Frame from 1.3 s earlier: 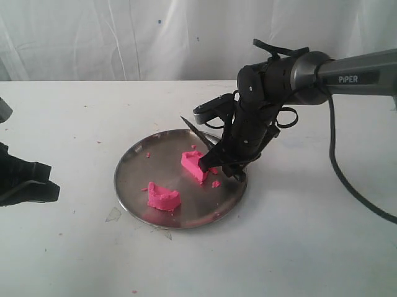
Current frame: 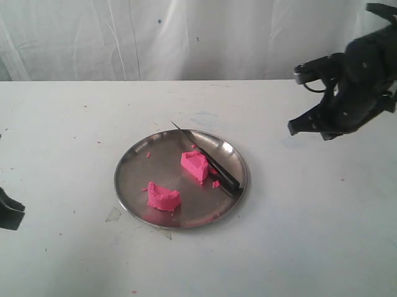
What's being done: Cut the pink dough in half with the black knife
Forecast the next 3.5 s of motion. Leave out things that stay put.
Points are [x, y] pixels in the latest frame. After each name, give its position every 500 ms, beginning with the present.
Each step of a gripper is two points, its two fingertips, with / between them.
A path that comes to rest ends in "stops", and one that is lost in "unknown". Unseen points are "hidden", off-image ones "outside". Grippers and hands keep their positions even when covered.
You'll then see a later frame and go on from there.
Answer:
robot's left gripper: [16, 214]/[19, 214] outside outside outside outside outside outside outside
robot's right gripper: [327, 139]/[327, 139] [374, 60]/[375, 60] outside outside outside stops

